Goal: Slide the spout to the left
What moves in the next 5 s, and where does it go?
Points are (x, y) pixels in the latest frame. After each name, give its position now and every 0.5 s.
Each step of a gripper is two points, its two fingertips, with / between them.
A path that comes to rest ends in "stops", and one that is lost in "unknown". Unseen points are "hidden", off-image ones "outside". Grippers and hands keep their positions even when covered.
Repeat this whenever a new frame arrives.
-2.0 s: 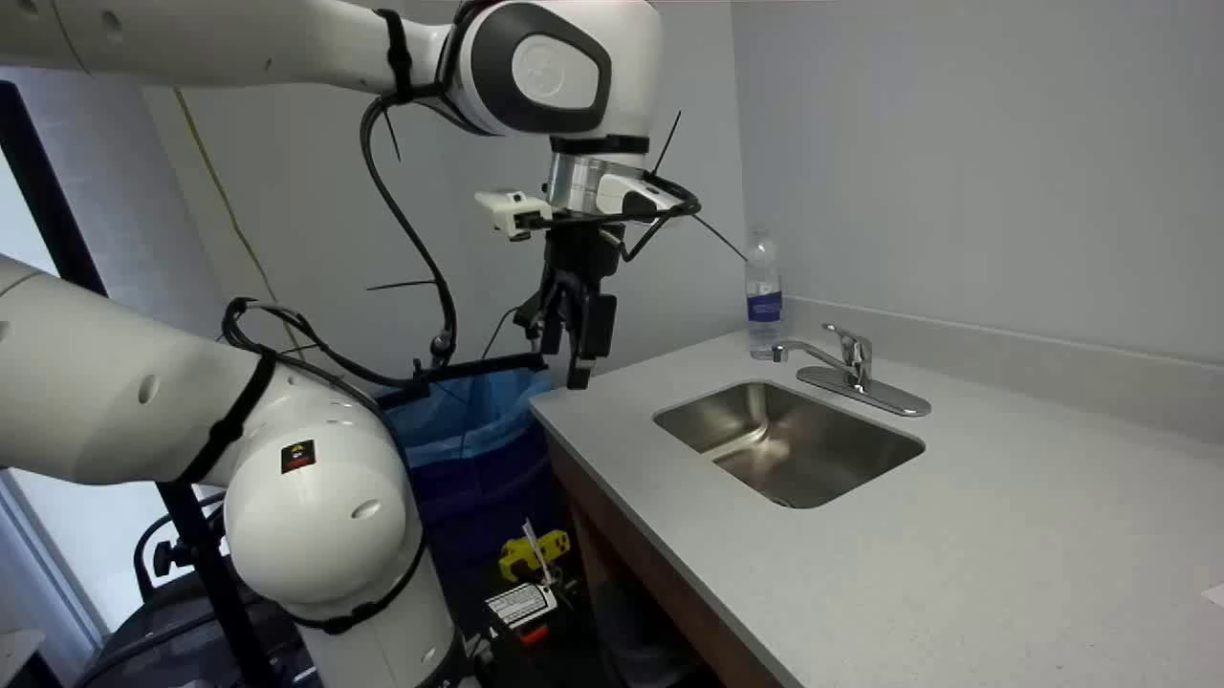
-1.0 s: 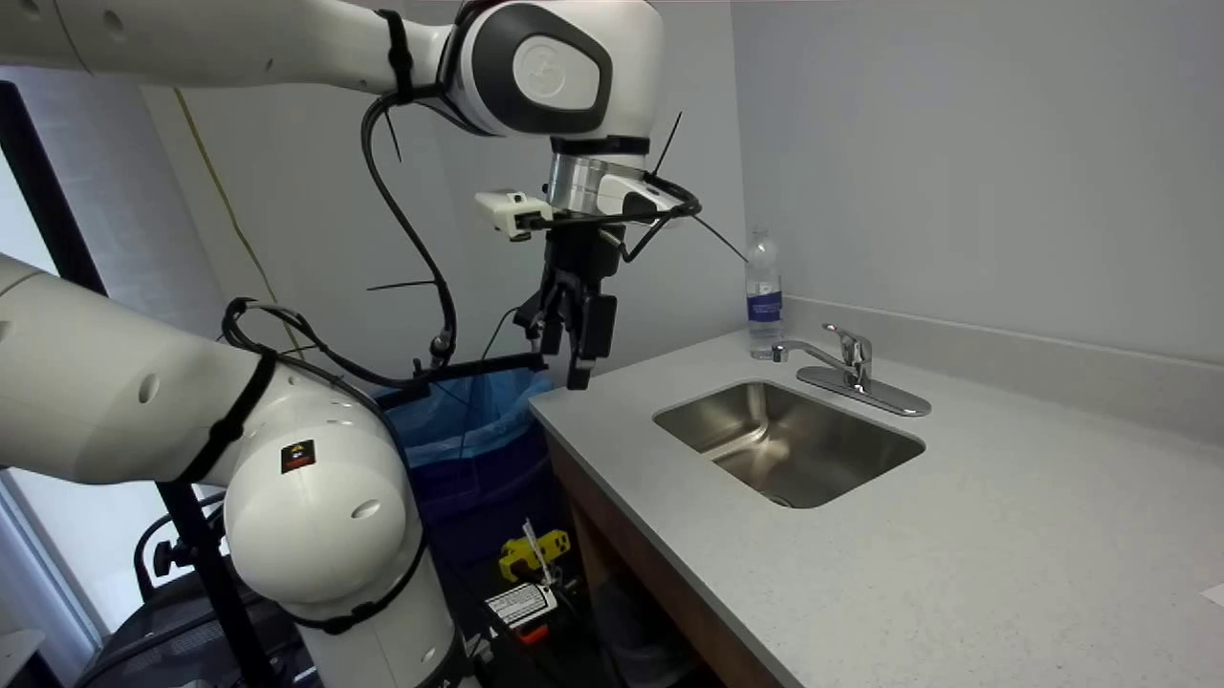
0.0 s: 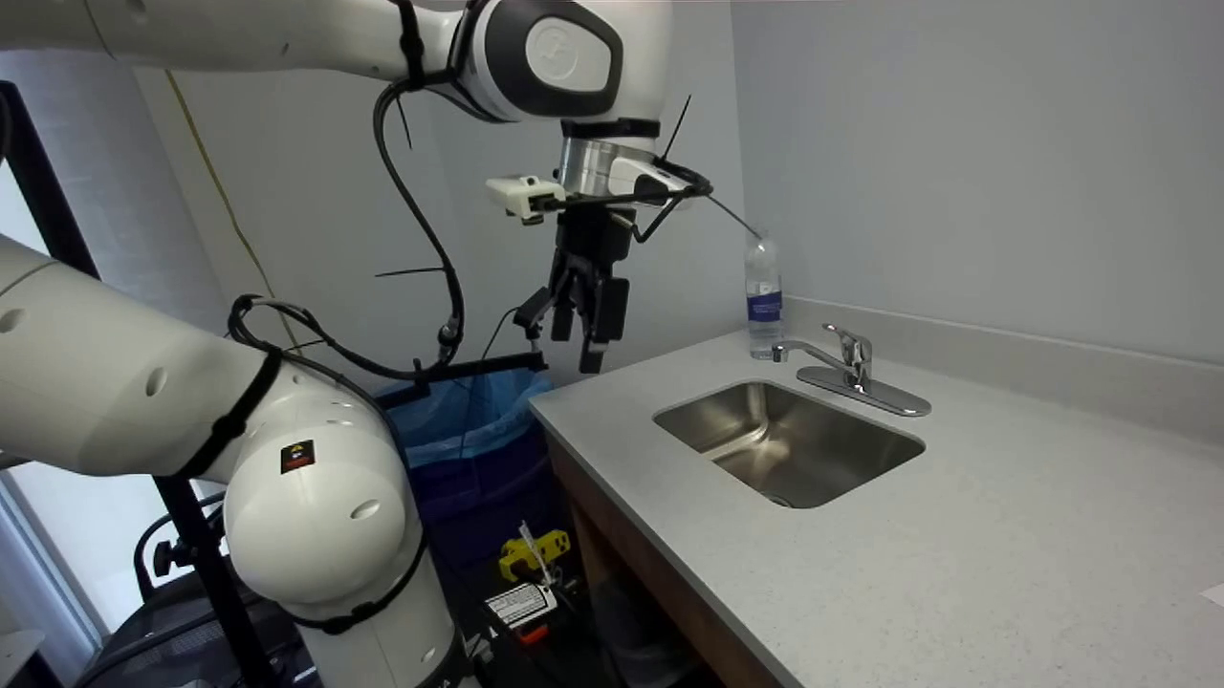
gripper: (589, 372)/(562, 343) (656, 311)/(622, 291) (797, 289)/(746, 280) (859, 298)/(802, 288) (859, 304)/(802, 295) (886, 350)/(829, 335) (900, 369)/(844, 354) (893, 362)/(838, 350) (892, 361)/(837, 349) (889, 367)/(834, 354) (851, 403)/(800, 389)

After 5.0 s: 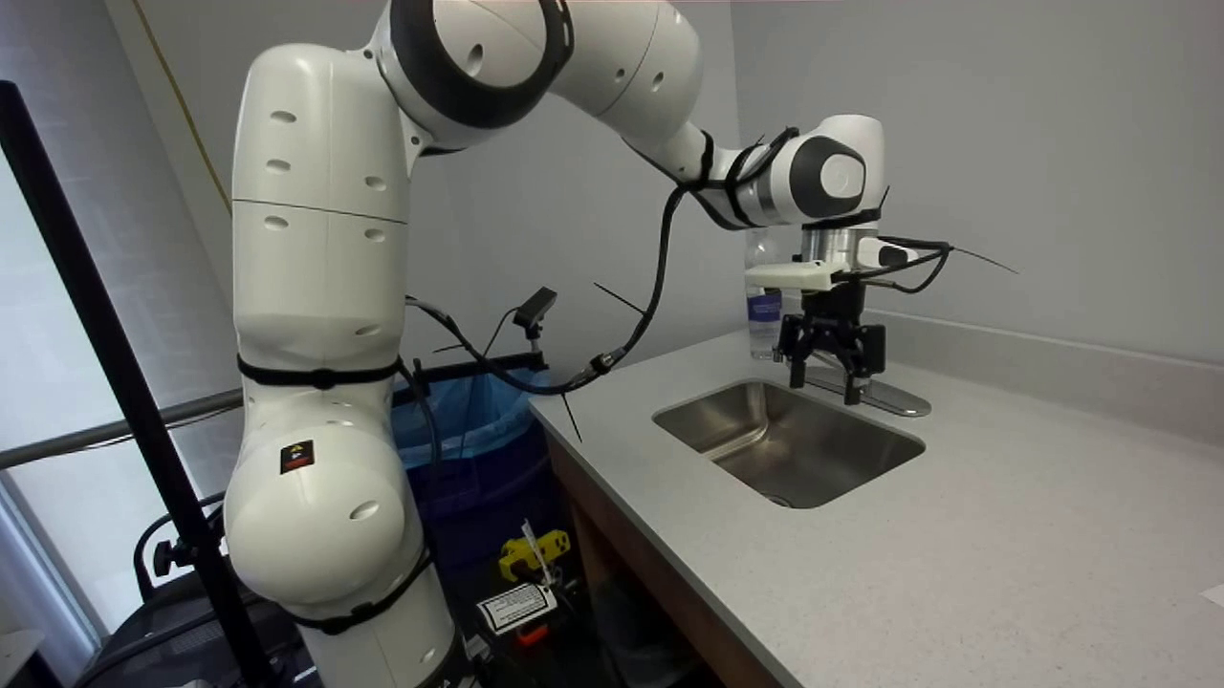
gripper: (851, 403)/(800, 389) (859, 393)/(807, 379) (845, 390)/(794, 376) (810, 381)/(763, 367) (807, 345)/(759, 334) (791, 336)/(746, 326) (795, 328)/(745, 319) (803, 352)/(746, 342) (802, 355)/(745, 345) (802, 357)/(745, 348) (817, 353)/(761, 344)

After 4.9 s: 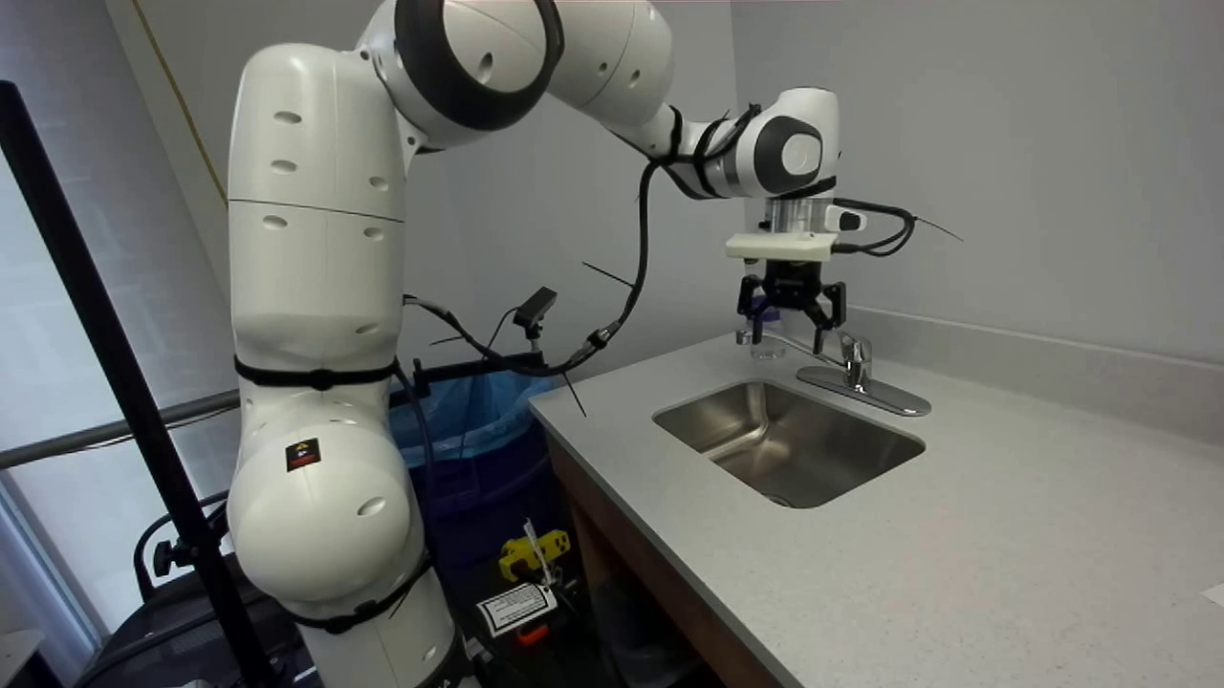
gripper: (816, 353)/(760, 344) (811, 354)/(757, 345) (817, 352)/(764, 344) (818, 348)/(766, 340) (820, 327)/(770, 321) (826, 315)/(778, 309) (825, 316)/(778, 307) (826, 319)/(780, 310) (818, 303)/(772, 293) (813, 283)/(766, 276) (802, 278)/(754, 273)

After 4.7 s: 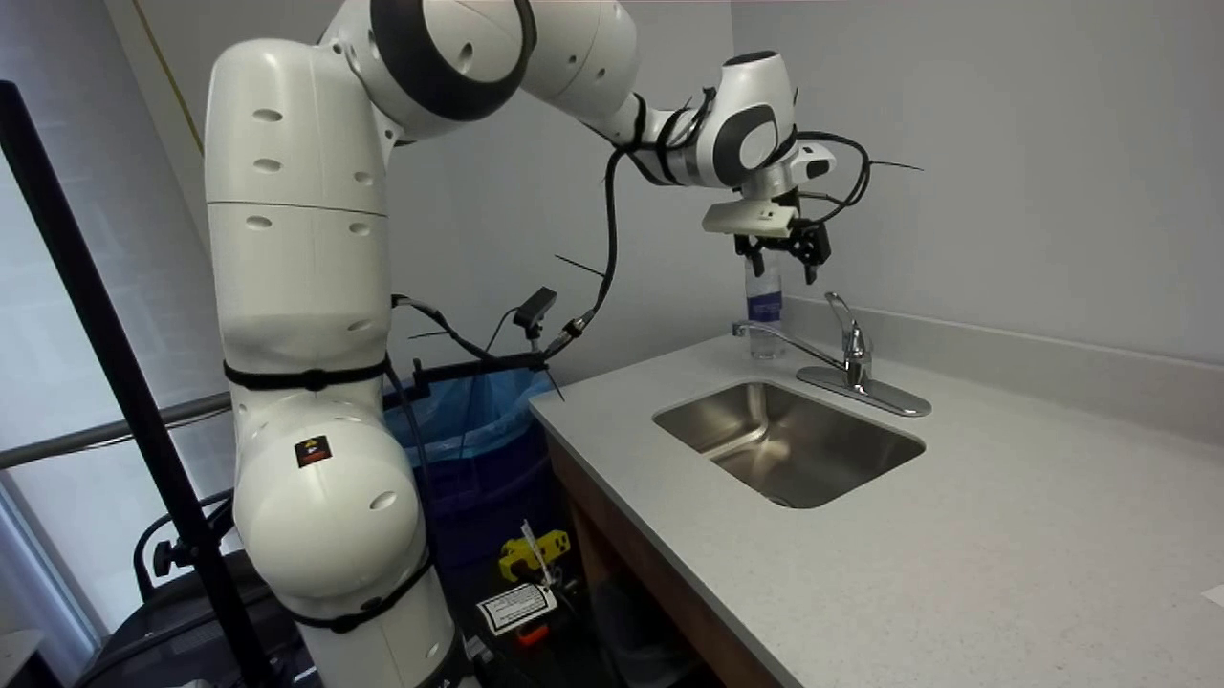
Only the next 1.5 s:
gripper: (810, 281)/(762, 275) (798, 278)/(750, 273) (787, 285)/(741, 278) (775, 294)/(731, 283)

